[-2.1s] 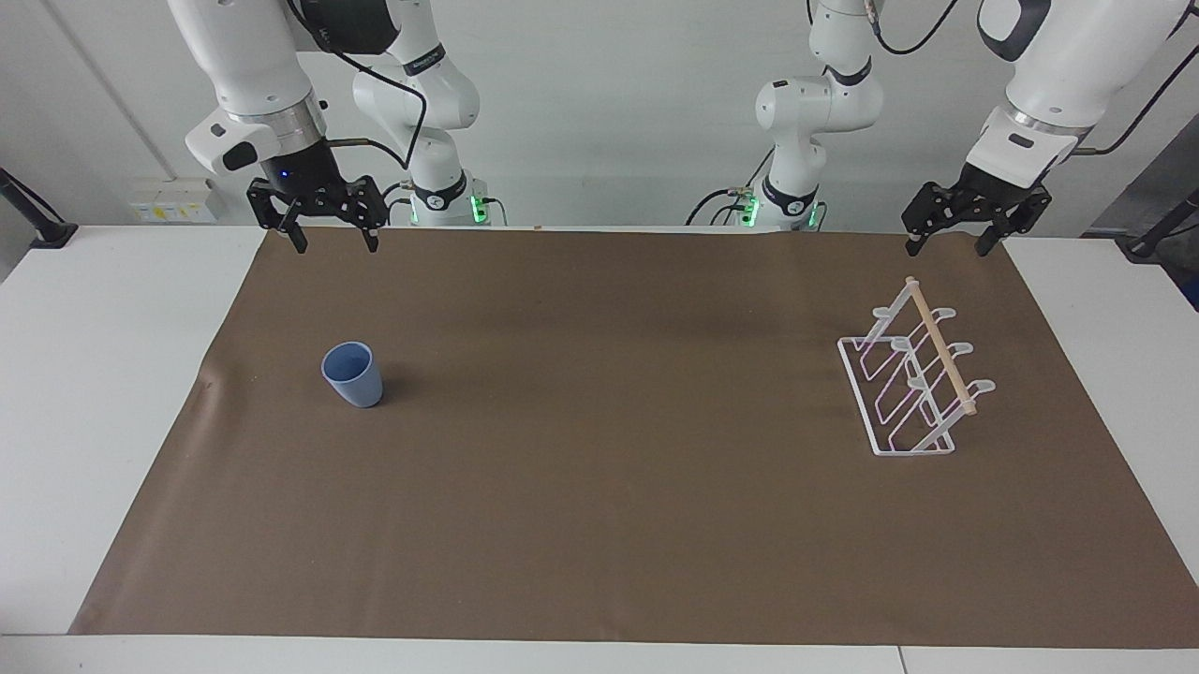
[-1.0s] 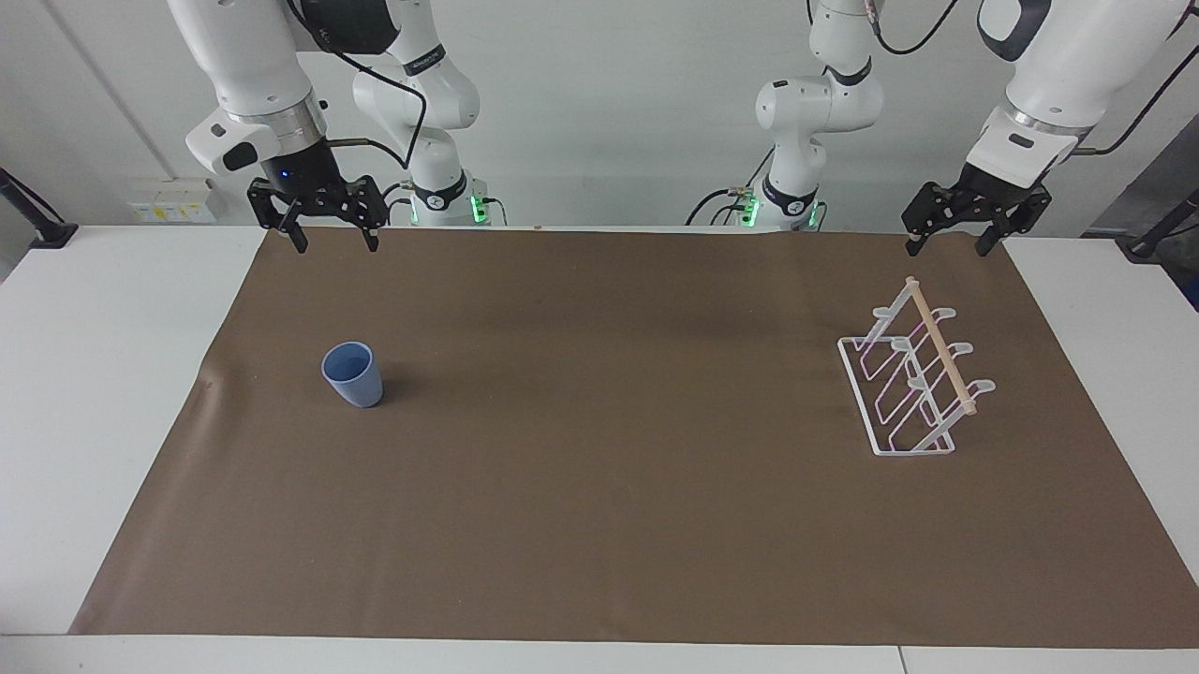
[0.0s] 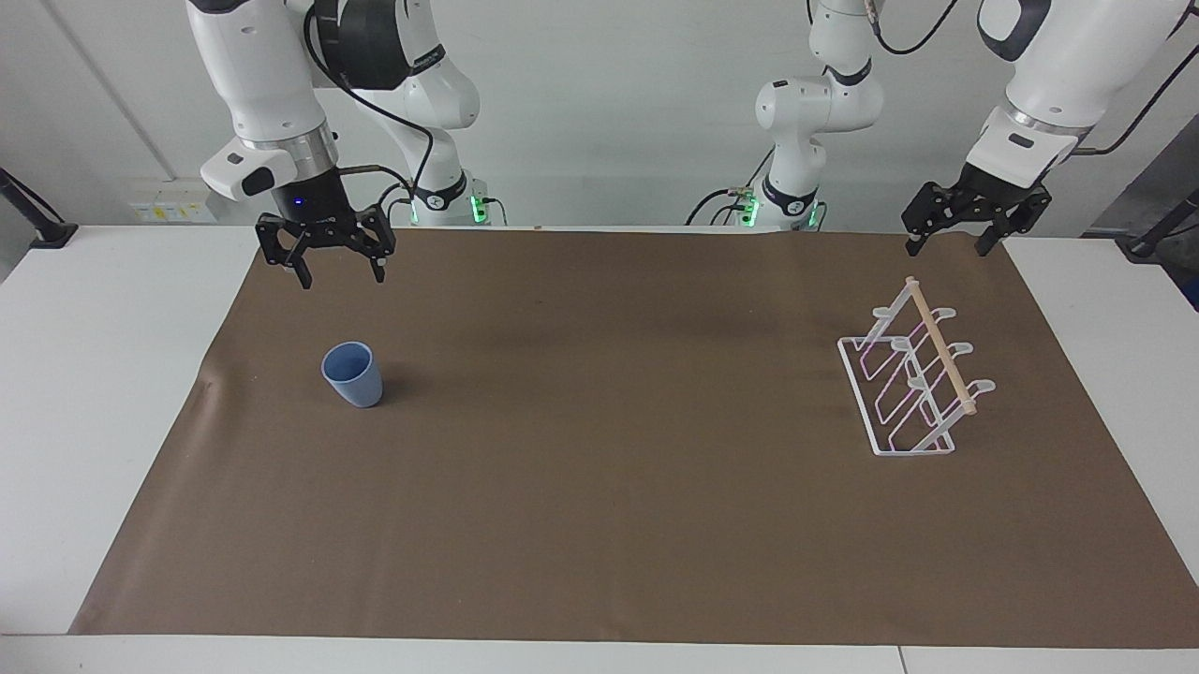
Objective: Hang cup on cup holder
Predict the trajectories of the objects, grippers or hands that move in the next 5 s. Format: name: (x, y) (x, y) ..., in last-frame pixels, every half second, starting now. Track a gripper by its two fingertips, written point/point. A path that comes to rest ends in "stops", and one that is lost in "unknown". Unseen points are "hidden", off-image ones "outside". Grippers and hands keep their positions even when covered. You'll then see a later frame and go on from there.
blue cup: (352, 374) (352, 374) (352, 374) (352, 374) (352, 374) (350, 370) (410, 343) (518, 310) (592, 273) (687, 200) (743, 175)
robot's right gripper: (320, 302)/(385, 296) (340, 338)/(399, 332) (354, 376)/(408, 370) (364, 376)/(408, 370) (381, 377)/(386, 376) (376, 368)/(379, 368) (448, 332)/(451, 330) (550, 298)/(552, 296) (638, 234)/(640, 231) (711, 174)/(713, 171) (764, 152)/(766, 149)

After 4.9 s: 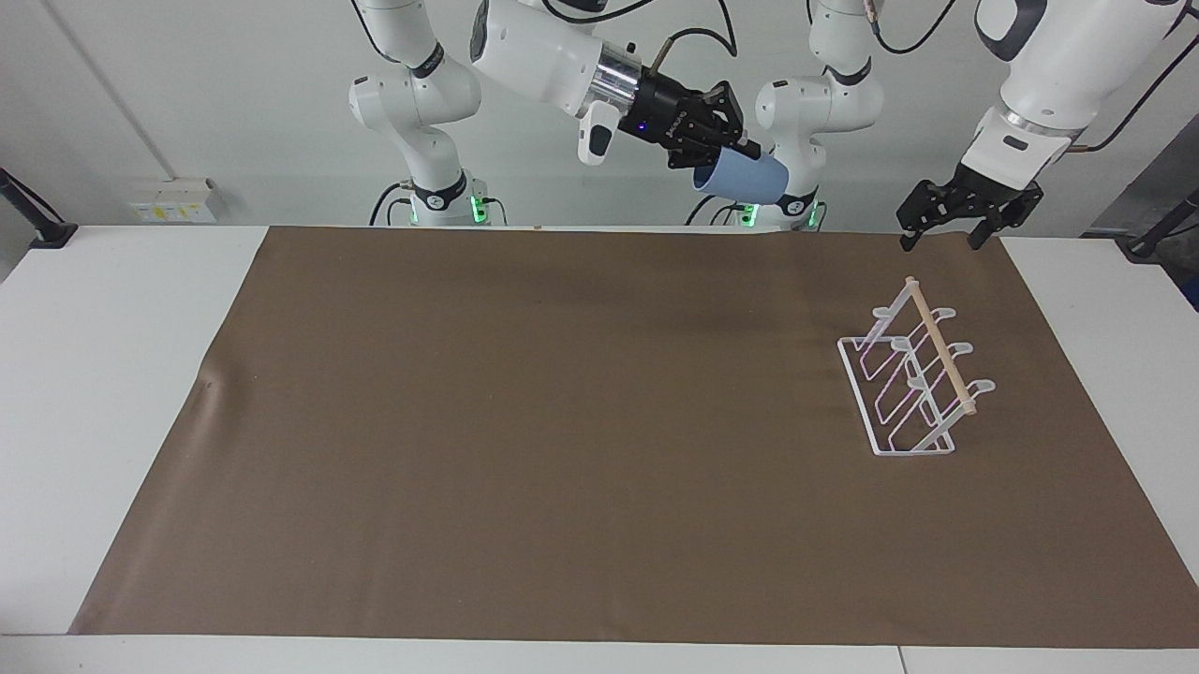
blue cup: (742, 176) (749, 173) (747, 176) (744, 184) (746, 194) (755, 226) (760, 237) stops
robot's left gripper: (911, 245)/(974, 242) (885, 230)/(922, 215) (868, 212)/(874, 177) (857, 211)/(841, 159) (803, 210)/(792, 161) (792, 219)/(778, 171) (798, 246)/(775, 201) (800, 253)/(777, 211) (789, 260)/(769, 223) (785, 260)/(769, 230) (793, 263)/(777, 233)
robot's right gripper: (757, 155)/(760, 152) (767, 151)/(769, 149) (762, 158)/(764, 155) (758, 165)/(761, 162) (761, 173)/(763, 170) (772, 212)/(774, 210) (778, 219)/(781, 216) (779, 218)/(781, 216) (780, 217)/(782, 215) (780, 218)/(783, 216) (767, 229)/(792, 204)

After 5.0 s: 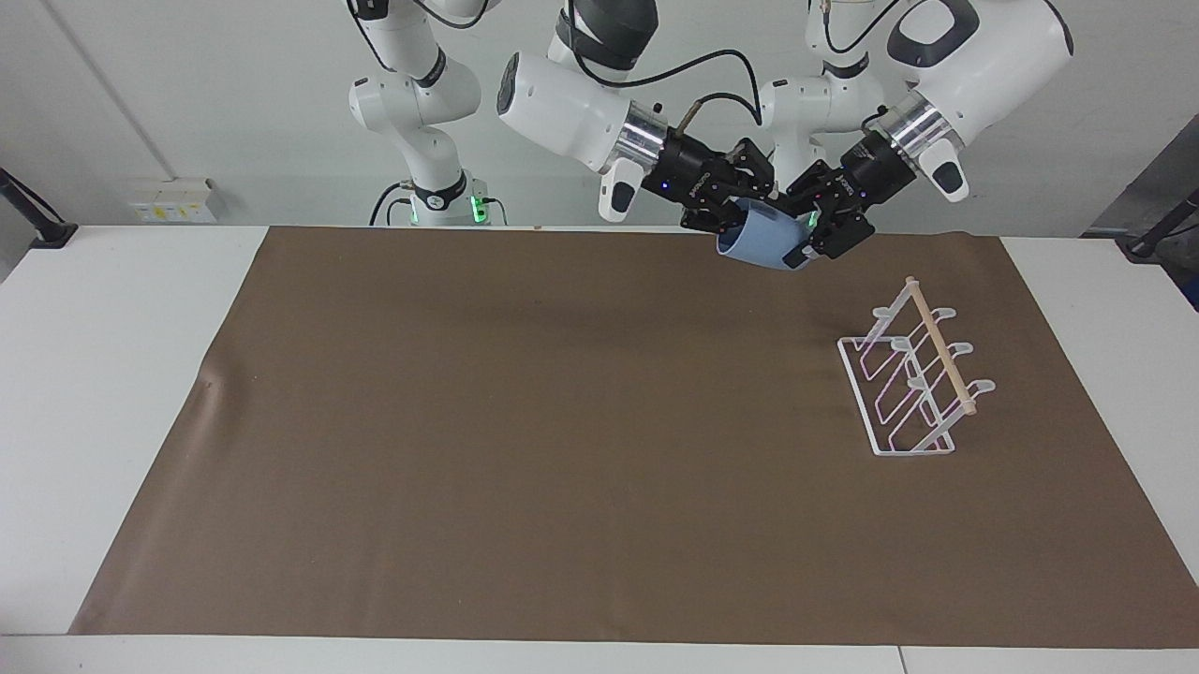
blue cup: (766, 238) (819, 260) (829, 263) (929, 290) (958, 320) (961, 342) (954, 356) (937, 364) (933, 367) (896, 401) (896, 401)
robot's left gripper: (795, 264)/(779, 234) (838, 279)/(830, 249) (894, 286)/(892, 256) (965, 301)/(961, 274) (976, 329)/(980, 299) (981, 355)/(990, 325) (969, 370)/(978, 339) (951, 376)/(962, 345) (944, 378)/(957, 343) (936, 381)/(951, 342) (927, 357)/(942, 321)
robot's right gripper: (765, 229)/(793, 203) (723, 262)/(771, 211) (646, 282)/(697, 243) (517, 251)/(577, 235) (394, 234)/(462, 232) (353, 242)/(414, 246) (363, 249)/(419, 254) (338, 252)/(397, 258) (311, 271)/(374, 276) stops

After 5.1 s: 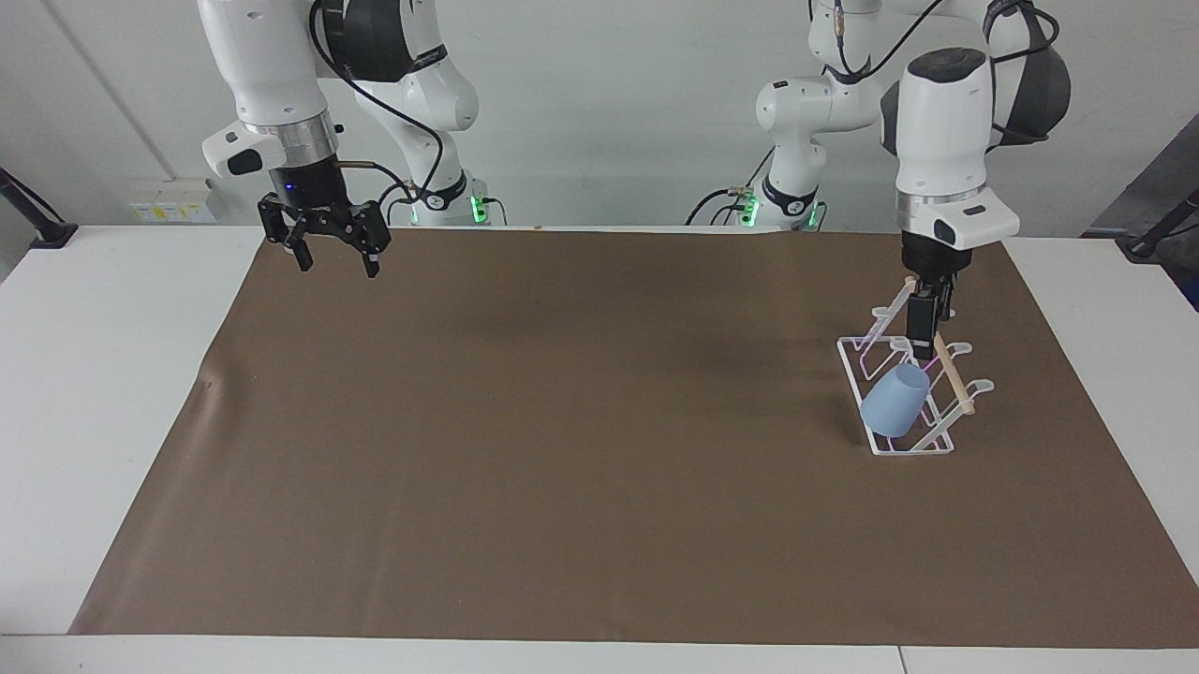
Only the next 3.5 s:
robot's left gripper: (927, 343)/(944, 307) (930, 280)/(964, 253) (927, 219)/(984, 212) (920, 194)/(986, 193) (915, 212)/(982, 214) (899, 239)/(966, 242) (913, 232)/(979, 235) (913, 240)/(979, 243)
robot's right gripper: (312, 268)/(374, 273) (317, 264)/(379, 269) (317, 264)/(379, 268) (317, 264)/(379, 268) (316, 264)/(378, 268) (328, 245)/(389, 249) stops

